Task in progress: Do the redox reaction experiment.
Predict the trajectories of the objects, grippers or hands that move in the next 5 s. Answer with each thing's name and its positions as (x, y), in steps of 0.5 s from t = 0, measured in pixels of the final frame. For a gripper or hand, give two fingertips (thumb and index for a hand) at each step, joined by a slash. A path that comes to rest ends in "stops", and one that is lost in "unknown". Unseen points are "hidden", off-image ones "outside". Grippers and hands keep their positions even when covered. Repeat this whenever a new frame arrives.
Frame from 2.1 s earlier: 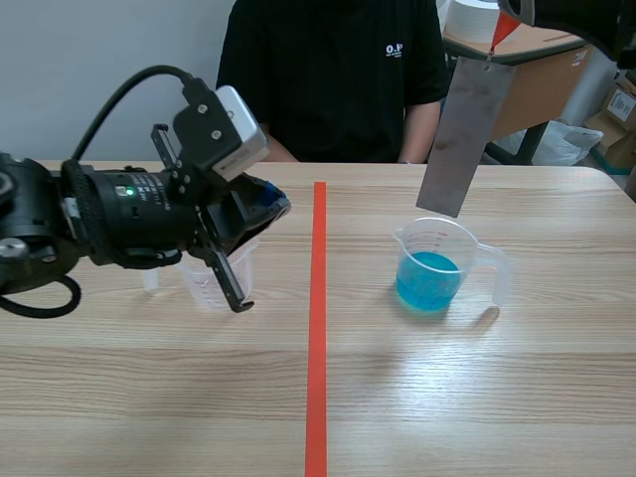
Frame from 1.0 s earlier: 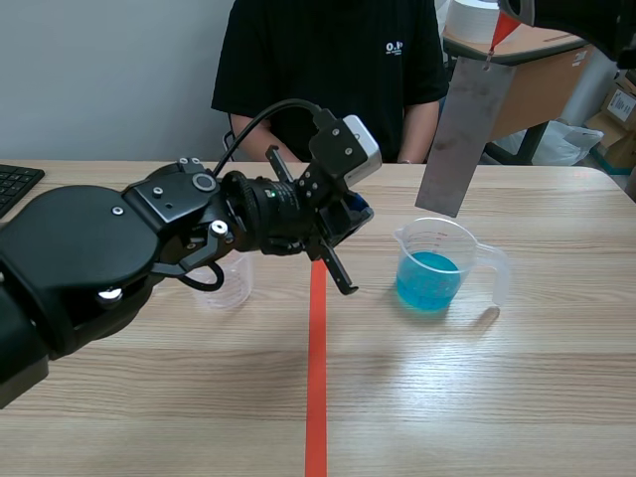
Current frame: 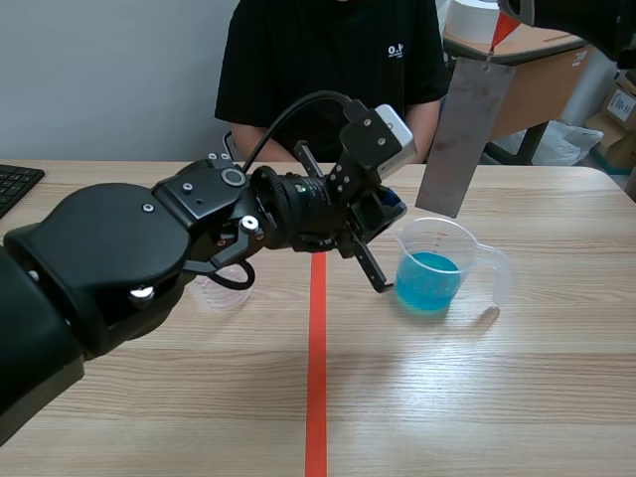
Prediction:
metal strip with red tab: (467, 130) (467, 130) (467, 130) (467, 130) (459, 126) (433, 100) (367, 74) (264, 103) (204, 142) (188, 154) (187, 155)
robot's left gripper: (392, 202)/(392, 202) (392, 202)/(392, 202) (375, 199)/(375, 199) (210, 250)/(210, 250) (3, 442)/(3, 442) outside outside stops
robot's right gripper: (493, 14)/(494, 12) (493, 14)/(494, 12) (493, 14)/(494, 12) (493, 14)/(494, 12) (486, 17)/(488, 15) outside outside outside (166, 31)/(168, 29) (152, 45)/(154, 43) (149, 43)/(151, 41)

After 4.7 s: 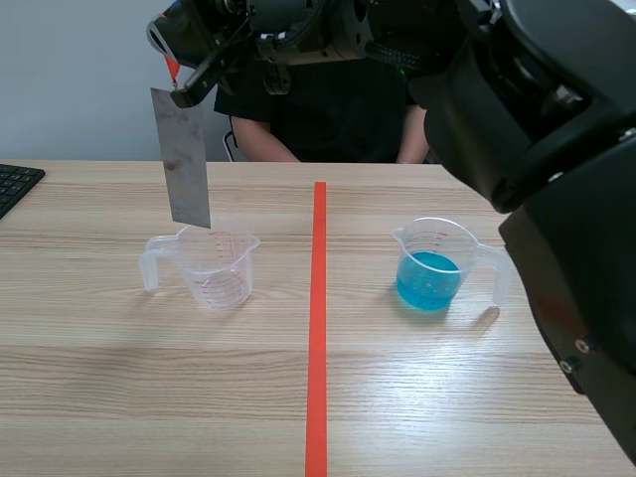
metal strip with red tab: (183, 150) (190, 158) (205, 174) (212, 191) (213, 206) (214, 220) (209, 239) (200, 261) (196, 270) stops
robot's left gripper: outside outside outside outside outside outside outside outside outside outside/(40, 450) outside/(85, 269)
robot's right gripper: (149, 43)/(151, 41) (150, 44)/(152, 42) (163, 86)/(165, 84) (183, 112)/(184, 110) (179, 139)/(180, 137) (188, 154)/(189, 151) (139, 204)/(163, 154) (31, 189)/(108, 118) (226, 189)/(287, 120) (320, 310)/(375, 211) (415, 331)/(463, 235)

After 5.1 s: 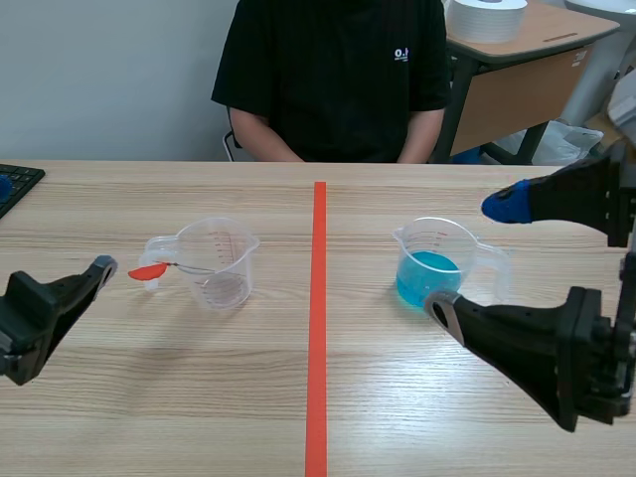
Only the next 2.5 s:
human hand: outside (366, 167)/(356, 179) (282, 167)/(272, 180) (191, 149)/(179, 162) (121, 172)/(93, 171) (50, 196)/(8, 181)
robot's left gripper: outside/(92, 253) outside/(94, 225) (3, 158)/(102, 225) (10, 164)/(106, 235) (10, 168)/(106, 239) (12, 190)/(104, 259)
robot's right gripper: (425, 319)/(474, 225) (432, 306)/(481, 214) (425, 308)/(480, 222) (418, 292)/(479, 214) (412, 290)/(477, 213) (412, 290)/(477, 213)

